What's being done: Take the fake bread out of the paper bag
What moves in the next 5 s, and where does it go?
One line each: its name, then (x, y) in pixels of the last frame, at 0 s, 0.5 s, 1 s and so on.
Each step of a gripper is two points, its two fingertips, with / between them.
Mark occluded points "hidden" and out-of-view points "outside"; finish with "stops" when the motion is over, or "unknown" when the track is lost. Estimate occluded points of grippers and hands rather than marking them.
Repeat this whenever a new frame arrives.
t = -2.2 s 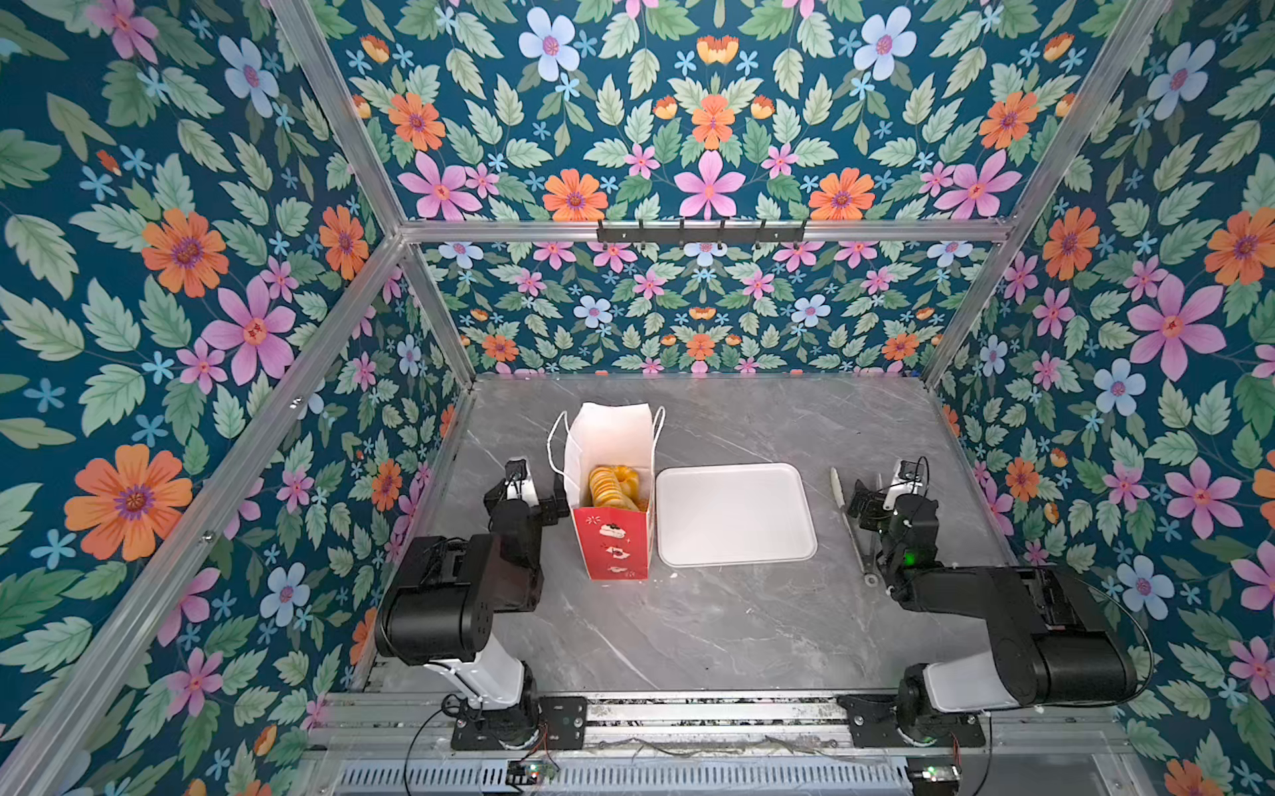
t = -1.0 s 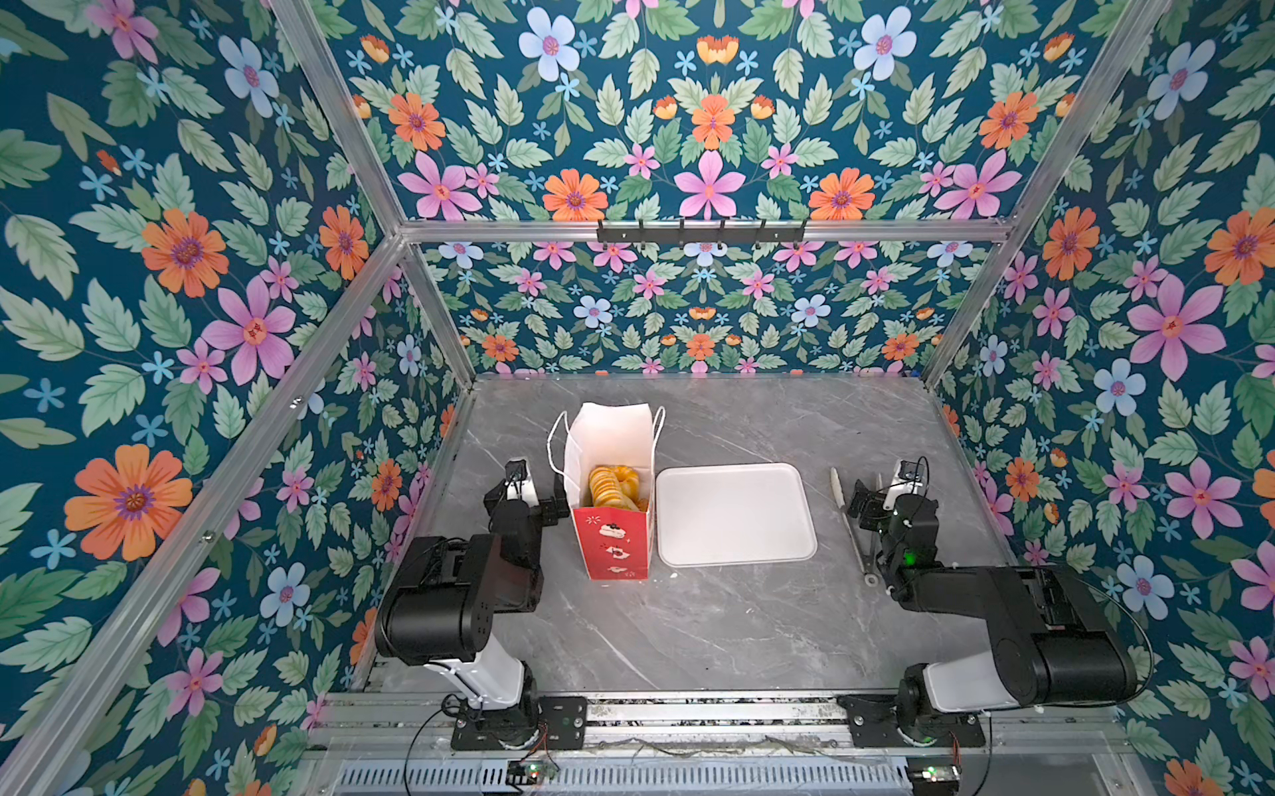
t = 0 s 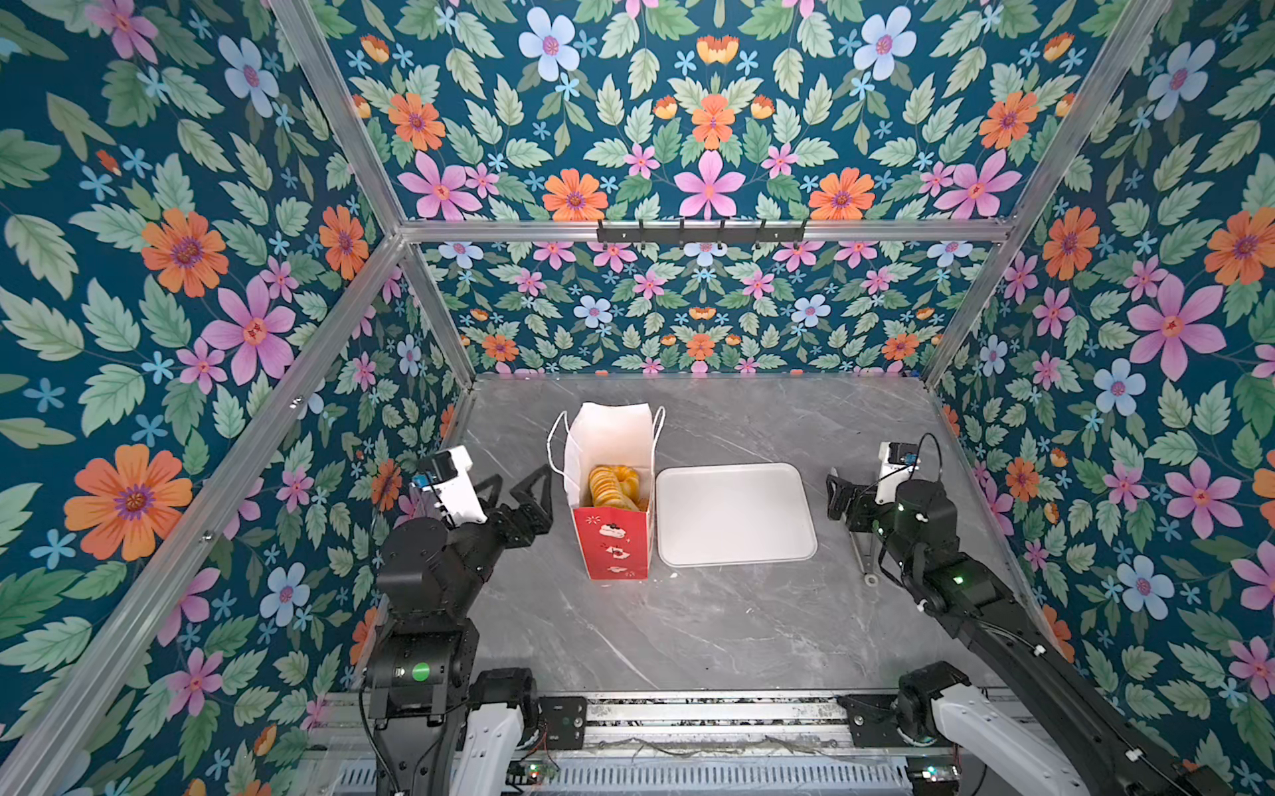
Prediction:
red and white paper bag: (612, 497) (612, 497) (612, 497) (609, 496) (597, 485) (584, 468) (593, 467) (602, 471) (600, 475) (598, 478) (596, 485)
tongs: (851, 523) (851, 523) (851, 523) (851, 523) (851, 523) (851, 523) (851, 523) (851, 523) (851, 523) (835, 516) (774, 540)
long ridged bread loaf: (608, 490) (608, 490) (608, 490) (608, 490) (595, 479) (589, 468) (615, 482) (626, 496) (628, 503) (628, 508) (629, 514)
robot's left gripper: (504, 476)/(548, 467) (542, 481)/(575, 473) (562, 470)/(590, 465) (561, 463)/(571, 460) (568, 452)/(568, 452) (560, 420)/(560, 420) (617, 431)/(617, 431) (635, 446)/(635, 446) (631, 453)/(631, 453) (628, 455)/(628, 455) (634, 478)/(634, 478)
robot's right gripper: (829, 479)/(880, 482) (821, 501)/(869, 507) (821, 510)/(870, 517) (820, 514)/(868, 522) (817, 514)/(865, 521) (824, 510)/(873, 518) (843, 517)/(894, 532) (841, 524)/(891, 540) (835, 533)/(874, 545) (841, 531)/(848, 533) (726, 593)/(733, 588)

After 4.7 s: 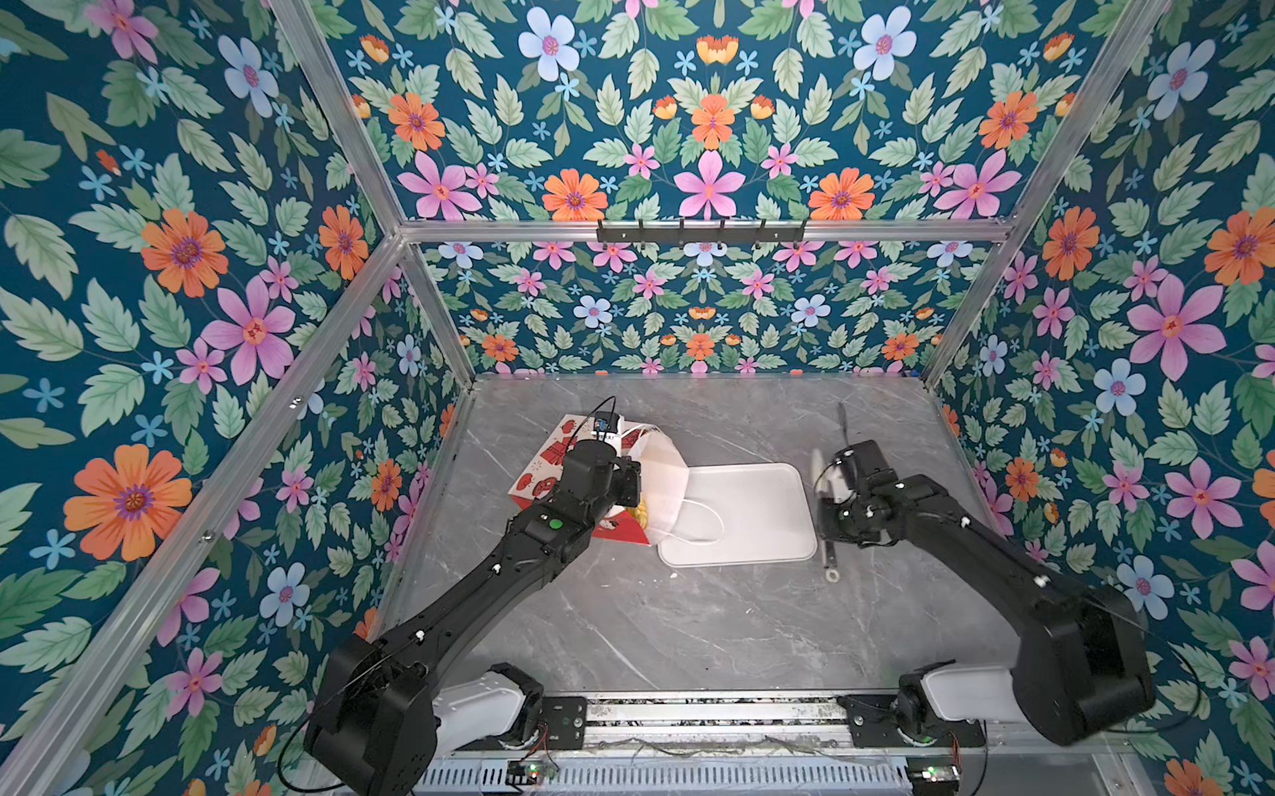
tongs: (825, 511) (739, 558) (697, 568) (695, 550) (689, 540) (685, 537) (687, 537) (733, 546) (805, 542) (819, 536) (815, 535)
long ridged bread loaf: (628, 509) (630, 517) (632, 521) (632, 523) (632, 523) (637, 523) (645, 521) (685, 509) (762, 499) (787, 500) (792, 502)
robot's right gripper: (816, 528)/(823, 529) (718, 601)/(725, 596) (694, 589)/(707, 580) (704, 567)/(720, 559) (696, 551)/(714, 545) (680, 553)/(697, 547) (692, 557)/(702, 554) (734, 563)/(745, 558) (801, 564)/(814, 560) (821, 556)/(835, 552) (816, 559)/(834, 554)

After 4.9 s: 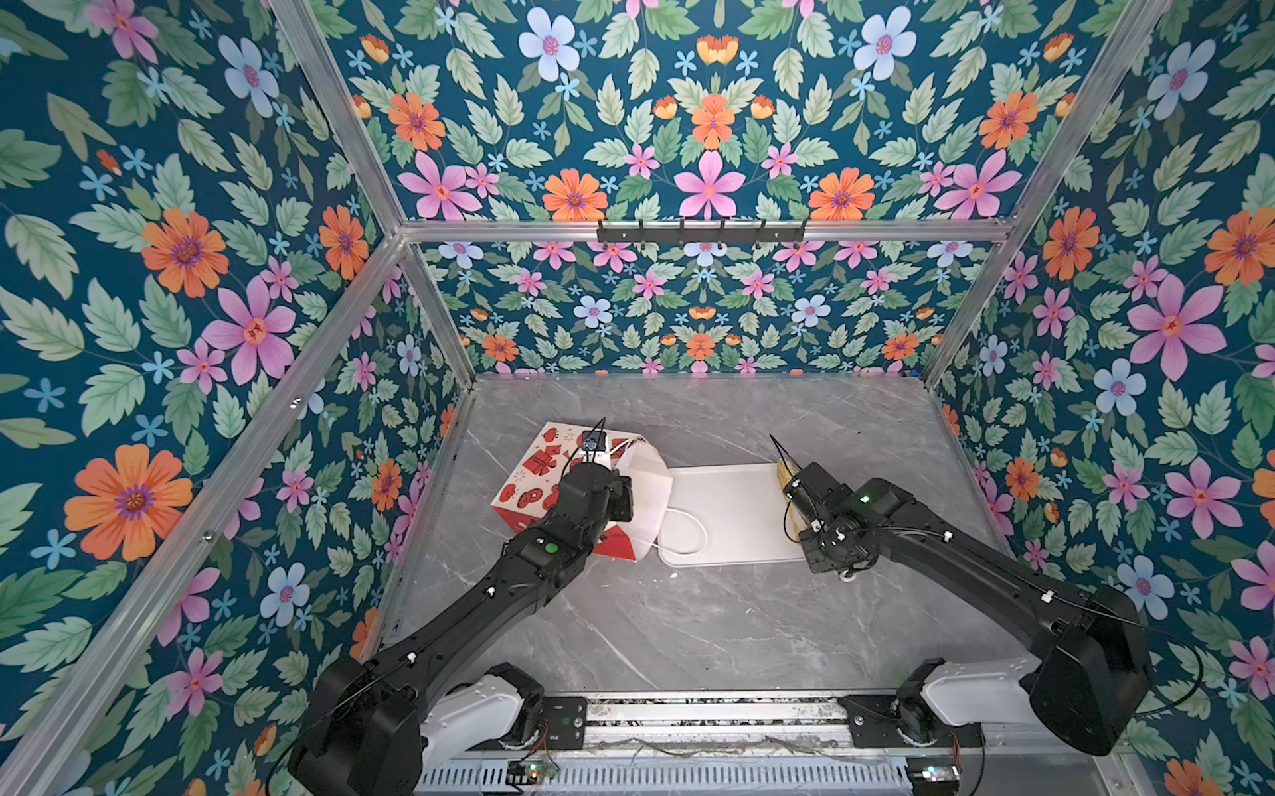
tongs: (817, 533) (809, 541) (773, 541) (726, 540) (683, 533) (681, 535) (667, 537) (653, 534) (650, 533) stops
robot's right gripper: (820, 557)/(835, 552) (801, 563)/(821, 558) (786, 555)/(805, 552) (718, 560)/(734, 554) (672, 542)/(687, 537) (683, 543)/(698, 539) (670, 547)/(685, 544) (649, 546)/(665, 542) stops

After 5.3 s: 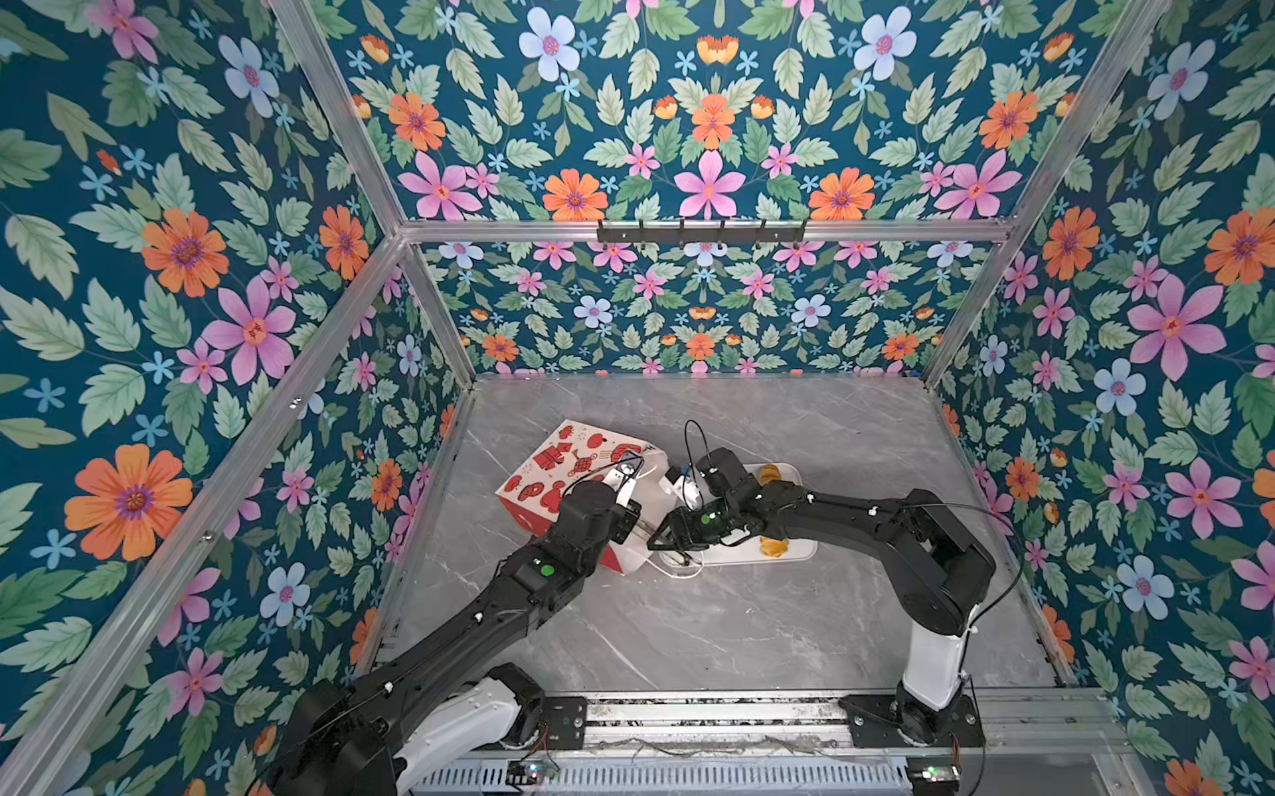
tongs: (640, 527) (640, 527) (661, 523) (686, 523) (734, 525) (766, 531) (783, 537) (799, 535) (797, 531) (794, 520) (777, 525)
twisted bread: hidden hidden hidden (645, 488) (685, 482) (720, 488) (741, 497) (759, 497) (758, 495) stops
robot's right gripper: (649, 545)/(660, 545) (649, 548)/(657, 548) (669, 538)/(676, 539) (690, 538)/(698, 537) (727, 547)/(735, 546) (778, 545)/(786, 547) (782, 551)/(790, 555) (799, 550)/(807, 555) (793, 541)/(800, 546) (791, 531)/(805, 540) (800, 519)/(814, 527)

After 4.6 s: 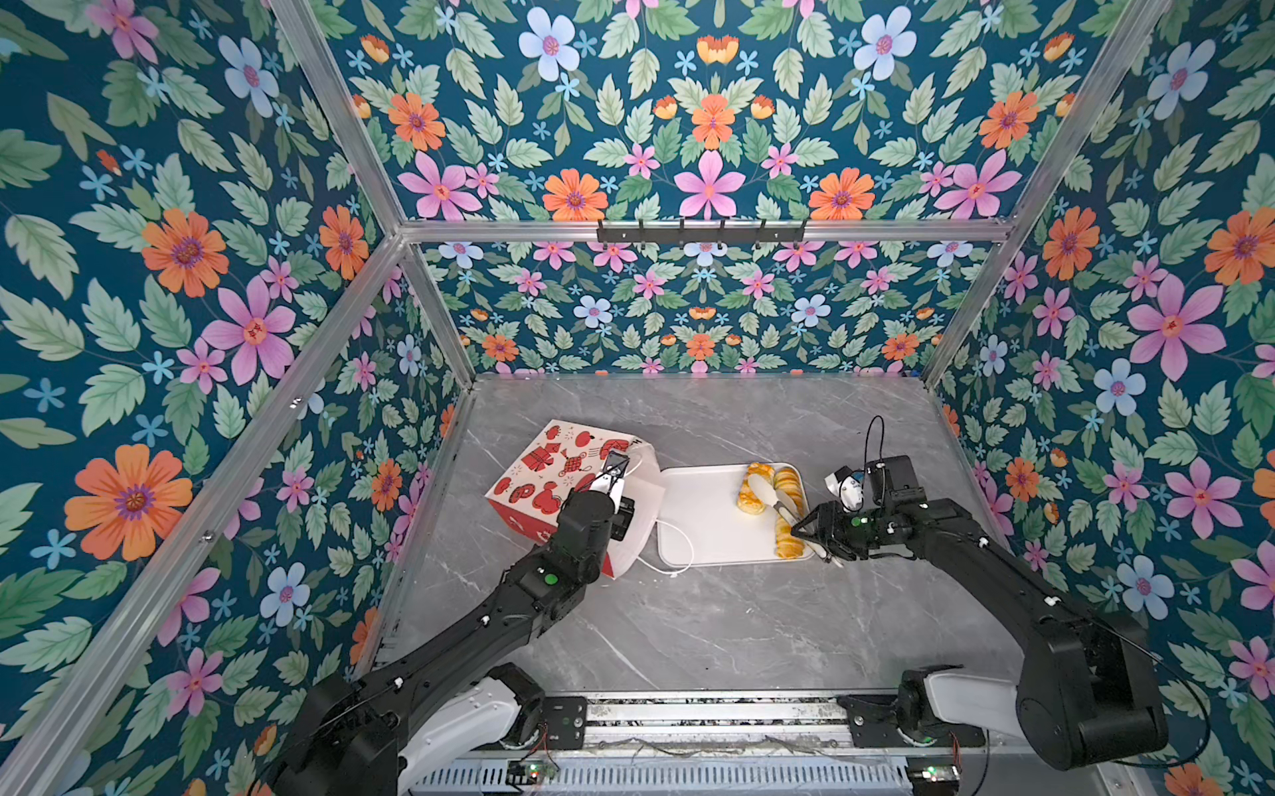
tongs: (793, 517) (773, 527) (728, 528) (672, 523) (653, 523) (702, 532) (751, 541) (787, 562) (797, 564) (804, 557) (774, 546)
ring-shaped bread: hidden hidden hidden hidden hidden hidden (703, 511) (735, 531) (744, 536) stops
robot's right gripper: (792, 531)/(807, 541) (797, 522)/(811, 529) (717, 556)/(732, 555) (672, 539)/(688, 538) (665, 537)/(675, 537) (684, 539)/(693, 538) (754, 560)/(764, 559) (796, 584)/(806, 585) (797, 587)/(813, 589) (802, 579)/(822, 581) (792, 560)/(810, 562)

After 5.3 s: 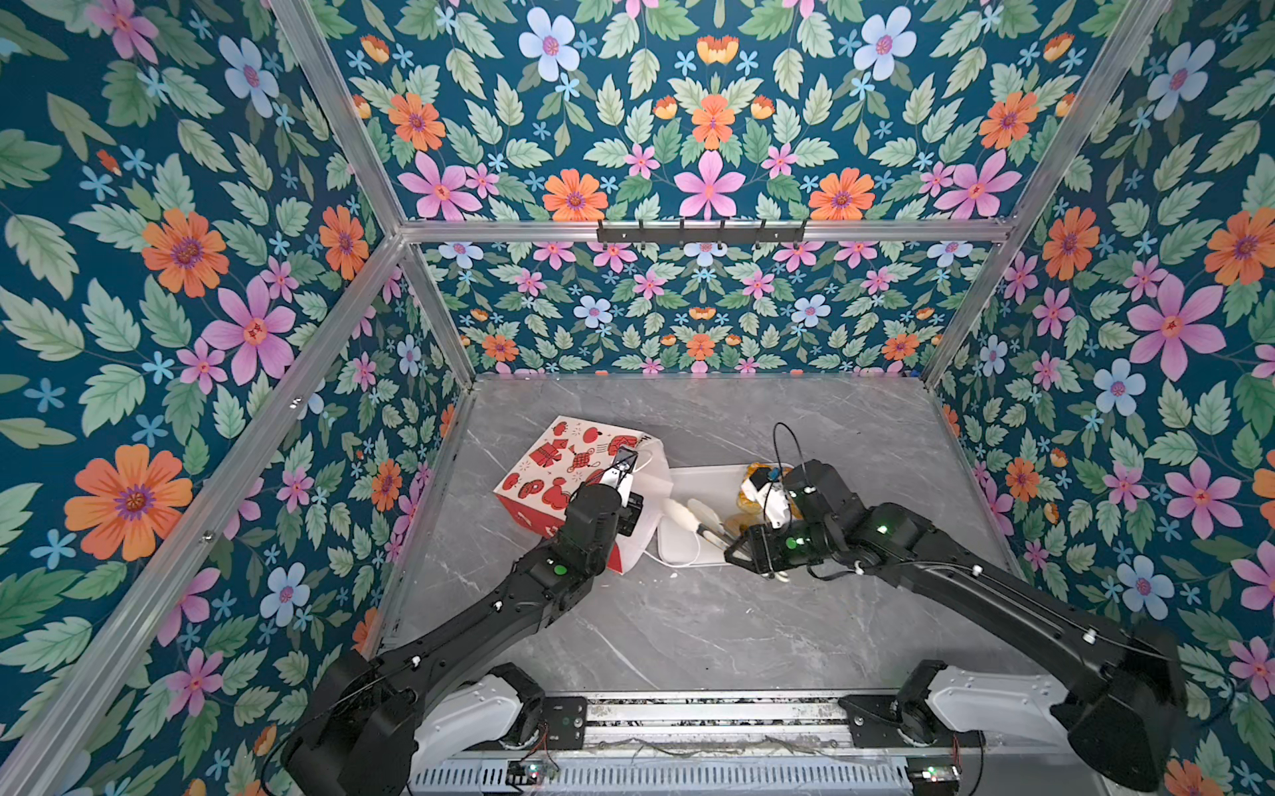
red and white paper bag: (582, 488) (599, 479) stops
tongs: (721, 537) (690, 534) (665, 520) (653, 507) (653, 505) (650, 501) (651, 501) (645, 500) (641, 499) (663, 505) (697, 519)
robot's right gripper: (726, 556)/(742, 554) (682, 557)/(696, 554) (674, 536)/(689, 532) (662, 520)/(676, 516) (661, 516)/(675, 511) (659, 511)/(673, 504) (664, 509)/(679, 502) (656, 509)/(671, 503) (654, 512)/(665, 507) (671, 518)/(681, 513) (698, 536)/(708, 532)

